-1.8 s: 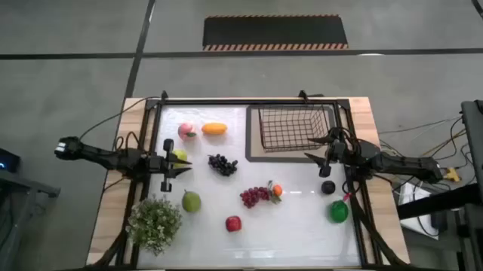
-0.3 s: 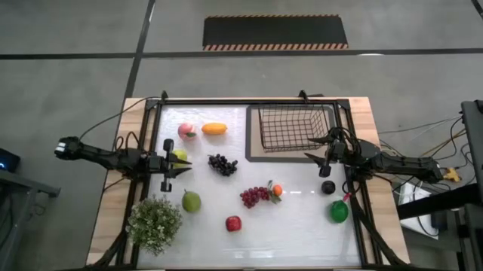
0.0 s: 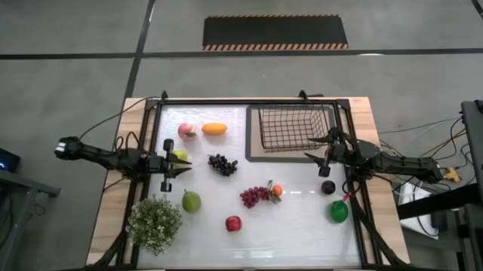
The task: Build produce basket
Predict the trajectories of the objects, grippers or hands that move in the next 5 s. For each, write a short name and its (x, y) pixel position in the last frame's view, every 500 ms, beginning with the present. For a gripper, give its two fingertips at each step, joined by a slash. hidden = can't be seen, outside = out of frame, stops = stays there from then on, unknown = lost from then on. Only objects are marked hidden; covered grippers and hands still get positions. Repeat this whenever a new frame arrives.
robot's left gripper: (194, 167)/(193, 169) (193, 165)/(193, 167) (187, 159)/(187, 161) (172, 148)/(172, 151) (164, 143)/(164, 146) (166, 144)/(166, 147) stops
robot's right gripper: (302, 156)/(304, 143) (302, 153)/(304, 144) (302, 152)/(304, 142) (304, 145)/(306, 137) (309, 147)/(307, 138) (300, 152)/(299, 141) (296, 168)/(299, 160) (321, 178)/(333, 174) (323, 185)/(334, 179) (325, 189)/(336, 183) (324, 190)/(334, 185)

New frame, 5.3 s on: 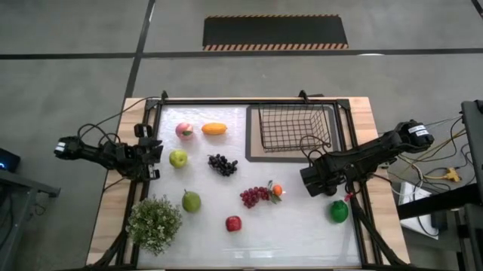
dark round fruit: (328, 187) (309, 160) (289, 133) (280, 118) (278, 123) stops
robot's left gripper: (168, 145)/(169, 147) (168, 145)/(169, 147) (168, 145)/(169, 147) (168, 145)/(169, 147) (168, 145)/(169, 147) (168, 145)/(169, 147) (168, 145)/(169, 147) (178, 143)/(179, 145) (200, 133)/(201, 135) (187, 146)/(189, 147) (174, 155)/(180, 159)
robot's right gripper: (326, 190)/(333, 186) (298, 191)/(304, 187) (264, 145)/(268, 140) (273, 121)/(279, 119) (272, 124)/(278, 121) (272, 122)/(280, 118) (279, 118)/(285, 114) (277, 143)/(278, 138) (281, 158)/(281, 152) (283, 161)/(283, 156) (282, 164)/(282, 159)

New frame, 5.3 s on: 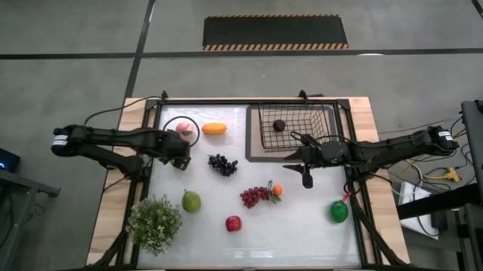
green apple: (178, 158) (178, 158) (178, 158) (178, 158) (202, 145) (223, 141) (239, 146) (250, 151) stops
robot's left gripper: (167, 152)/(179, 159) (169, 154)/(181, 161) (170, 153)/(182, 160) (174, 153)/(183, 159) (196, 142)/(204, 147) (219, 138)/(225, 141) (234, 145)/(239, 147) (246, 150)/(250, 153) (247, 149)/(251, 152) stops
robot's right gripper: (282, 166)/(282, 160) (283, 166)/(282, 160) (283, 166)/(282, 160) (283, 166)/(282, 160) (281, 166)/(281, 160) (276, 167)/(275, 159) (265, 167)/(265, 147) (256, 165)/(255, 145) (256, 161)/(255, 142) stops

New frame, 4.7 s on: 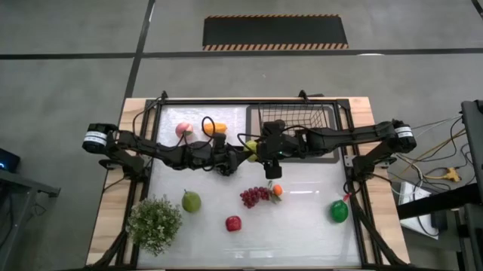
green apple: (253, 151) (254, 151) (264, 138) (288, 121) (299, 118) (297, 120) (298, 122) stops
robot's left gripper: (248, 148)/(253, 151) (248, 144)/(253, 148) (246, 134)/(251, 142) (241, 128)/(246, 137) (241, 127)/(246, 138) (241, 128)/(246, 138) (241, 129)/(246, 139) (241, 130)/(246, 140) (232, 117)/(240, 128) (216, 122)/(218, 134) (214, 122)/(215, 135)
robot's right gripper: (256, 159)/(255, 144) (258, 159)/(259, 143) (266, 143)/(271, 129) (286, 124)/(296, 116) (295, 121)/(306, 116) (291, 122)/(302, 117) (291, 123)/(303, 116) (293, 116)/(306, 110) (291, 122)/(299, 111) (291, 135)/(297, 120) (290, 148)/(293, 133)

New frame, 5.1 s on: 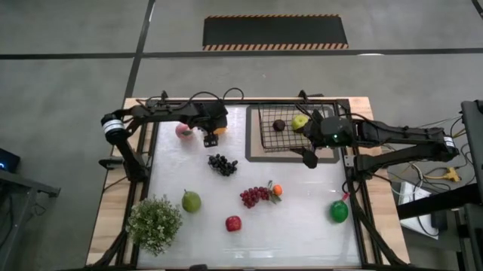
orange mango: (214, 129) (215, 129) (223, 126) (233, 122) (246, 129) (254, 131) (256, 132) (257, 132) (265, 130) (284, 124) (295, 125)
robot's left gripper: (213, 122)/(215, 134) (212, 124)/(213, 134) (212, 126)/(213, 131) (230, 119)/(232, 125) (241, 127)/(243, 134) (251, 130)/(253, 136) (252, 130)/(254, 137) (252, 130)/(255, 138) (250, 129)/(255, 143) (240, 126)/(245, 139) (239, 125)/(245, 139)
robot's right gripper: (290, 149)/(293, 133) (288, 150)/(292, 135) (287, 151)/(291, 135) (272, 145)/(276, 128) (260, 141)/(264, 124) (255, 135)/(259, 119) (255, 134)/(259, 120) (256, 131)/(257, 125) (261, 129)/(264, 122) (280, 122)/(284, 117) (292, 125)/(294, 119)

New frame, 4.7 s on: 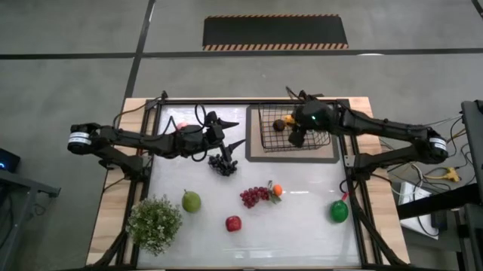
orange mango: (293, 122) (297, 127) (300, 132) (298, 134) (295, 137) (294, 138) (294, 138) hidden hidden hidden hidden
robot's left gripper: (239, 125)/(245, 138) (239, 125)/(245, 139) (239, 126)/(244, 140) (239, 126)/(244, 140) (238, 126)/(244, 140) (216, 120)/(226, 127) (188, 119)/(199, 124) (183, 123)/(194, 128) (183, 123)/(194, 128) (183, 124)/(195, 129) (178, 127)/(193, 134)
robot's right gripper: (288, 123)/(291, 117) (290, 129)/(291, 123) (293, 135)/(293, 130) (293, 137)/(293, 130) (295, 131)/(296, 123) (292, 130)/(295, 121) (281, 146)/(281, 135) (278, 151)/(277, 141) stops

